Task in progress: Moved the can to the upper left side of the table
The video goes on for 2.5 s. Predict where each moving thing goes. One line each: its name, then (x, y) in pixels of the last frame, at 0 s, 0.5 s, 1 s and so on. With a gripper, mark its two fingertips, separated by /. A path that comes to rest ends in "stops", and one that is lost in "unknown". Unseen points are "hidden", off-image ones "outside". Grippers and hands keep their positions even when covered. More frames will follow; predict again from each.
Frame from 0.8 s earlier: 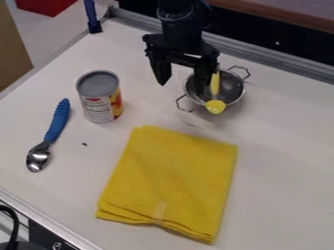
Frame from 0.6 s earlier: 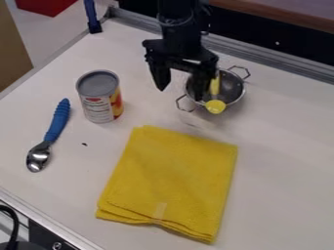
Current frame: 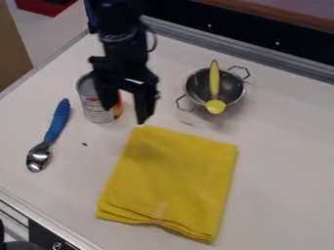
tin can: (100, 97) (100, 96) (101, 96) (113, 87) (132, 72) (147, 61)
black robot gripper: (108, 110)/(141, 124) (57, 116)/(85, 133) (64, 107)/(91, 121) (81, 94)/(108, 106) (103, 80)/(132, 88) (122, 68)/(150, 74)

